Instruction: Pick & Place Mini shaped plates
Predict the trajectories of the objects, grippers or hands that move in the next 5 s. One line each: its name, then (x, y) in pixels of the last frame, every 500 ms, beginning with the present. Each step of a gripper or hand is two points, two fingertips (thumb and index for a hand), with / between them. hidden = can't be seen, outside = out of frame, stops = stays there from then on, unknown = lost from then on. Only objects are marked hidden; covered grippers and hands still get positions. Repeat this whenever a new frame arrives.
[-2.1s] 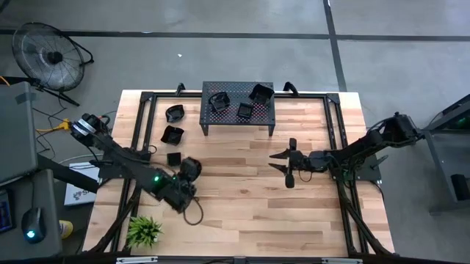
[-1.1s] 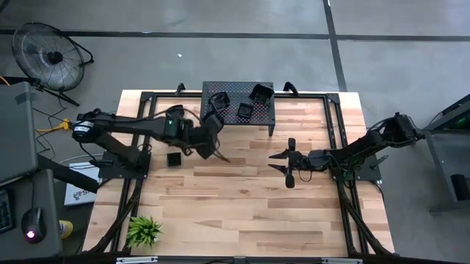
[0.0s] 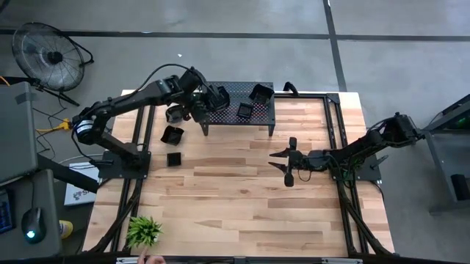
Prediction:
human hand: (161, 259)/(146, 248) (163, 260)/(146, 247) (164, 260)/(147, 247) (178, 262)/(150, 244) (179, 261)/(149, 242) (179, 259)/(173, 242) (176, 260)/(146, 249) (156, 261)/(145, 251) (154, 263)/(143, 254) outside outside
robot's left gripper: (214, 108)/(214, 108) (214, 110)/(214, 110) (212, 106)/(212, 106) (215, 108)/(215, 108) (214, 107)/(214, 107) (215, 105)/(212, 107) (214, 103)/(210, 106) (215, 102)/(211, 106) (214, 102)/(210, 108) (218, 101)/(211, 112) (199, 121)/(193, 134)

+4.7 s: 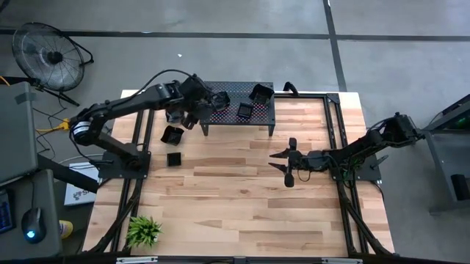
robot's left gripper: (212, 103)/(205, 115) (192, 131)/(186, 144) (183, 156)/(179, 169) (177, 158)/(177, 171) (176, 157)/(176, 170) (175, 160)/(176, 167) (175, 162)/(175, 165) (176, 163)/(176, 166) stops

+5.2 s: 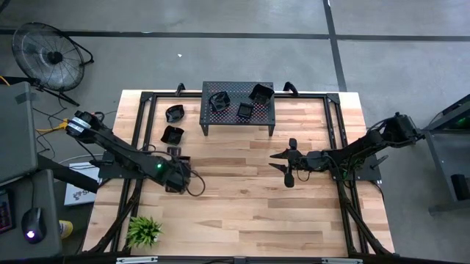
small black square plate: (184, 163) (201, 159) (219, 147) (229, 134) (237, 122) (245, 110) stops
robot's left gripper: (182, 166)/(182, 166) (197, 165)/(197, 165) (216, 153)/(216, 153) (232, 130)/(232, 130) (246, 118)/(246, 118) (245, 115)/(245, 115) (244, 110)/(244, 110) (242, 112)/(242, 112) (242, 111)/(242, 111) (243, 113)/(243, 113) (243, 110)/(242, 116)

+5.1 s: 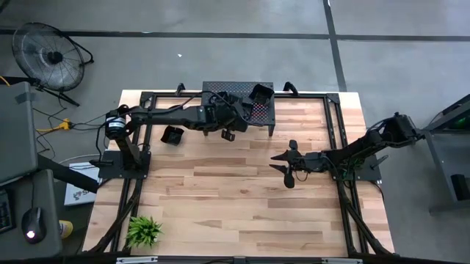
black flared square plate: (173, 135) hidden hidden (173, 135) (173, 135) (173, 135) (173, 135) (173, 135) (174, 136) (180, 142) (194, 152)
robot's left gripper: (244, 111)/(242, 117) (235, 122)/(233, 128) (203, 141)/(202, 148) (187, 140)/(187, 147) (179, 146)/(178, 152) (176, 144)/(174, 150) (171, 140)/(170, 146) (170, 138)/(170, 142) (170, 142)/(170, 142) (177, 151)/(177, 151) (187, 161)/(187, 161)
robot's right gripper: (269, 165)/(270, 159) (270, 166)/(271, 160) (270, 164)/(271, 158) (269, 165)/(271, 159) (270, 165)/(271, 159) (270, 165)/(271, 159) (270, 165)/(271, 159) (270, 165)/(271, 159) (270, 165)/(271, 159) (270, 165)/(271, 160) (267, 175)/(266, 169)

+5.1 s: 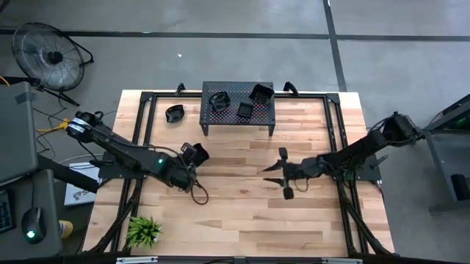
black flared square plate: (198, 155) (213, 153) (227, 154) (232, 155) (231, 154) (231, 152) (231, 150) (231, 151) (232, 150) (235, 147) (243, 138)
robot's left gripper: (189, 160)/(189, 160) (204, 156)/(204, 156) (221, 154)/(221, 154) (223, 156)/(223, 156) (221, 153)/(221, 153) (221, 151)/(221, 151) (221, 149)/(221, 149) (222, 149)/(222, 149) (223, 150)/(222, 150) (224, 148)/(219, 148) (216, 148)/(211, 150)
robot's right gripper: (264, 179)/(263, 172) (256, 180)/(255, 172) (253, 181)/(251, 174) (239, 177)/(238, 172) (236, 170)/(235, 164) (236, 165)/(235, 159) (236, 164)/(235, 158) (235, 162)/(235, 160) (235, 162)/(235, 161) (236, 161)/(236, 161) (243, 152)/(243, 152)

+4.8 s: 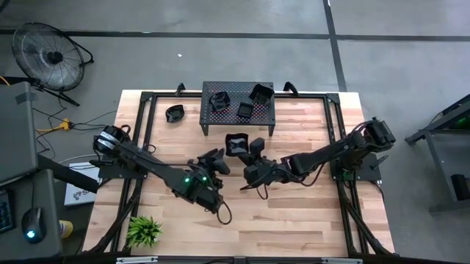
black flared square plate: (237, 144) (253, 128) (264, 108) (263, 100) (262, 92) stops
robot's left gripper: (224, 148)/(218, 148) (203, 145)/(200, 149) (193, 147)/(192, 153) (194, 153)/(195, 159) (196, 155)/(197, 162) (196, 155)/(197, 162) (196, 155)/(197, 162) (196, 156)/(197, 162) (191, 139)/(193, 146) (179, 127)/(180, 134) (173, 129)/(174, 136)
robot's right gripper: (239, 156)/(239, 156) (252, 141)/(252, 141) (262, 121)/(262, 121) (263, 103)/(263, 103) (259, 99)/(259, 99) (257, 98)/(257, 98) (257, 99)/(257, 99) (257, 99)/(260, 95) (263, 113)/(265, 107) (266, 136)/(267, 131) (277, 165)/(277, 160)

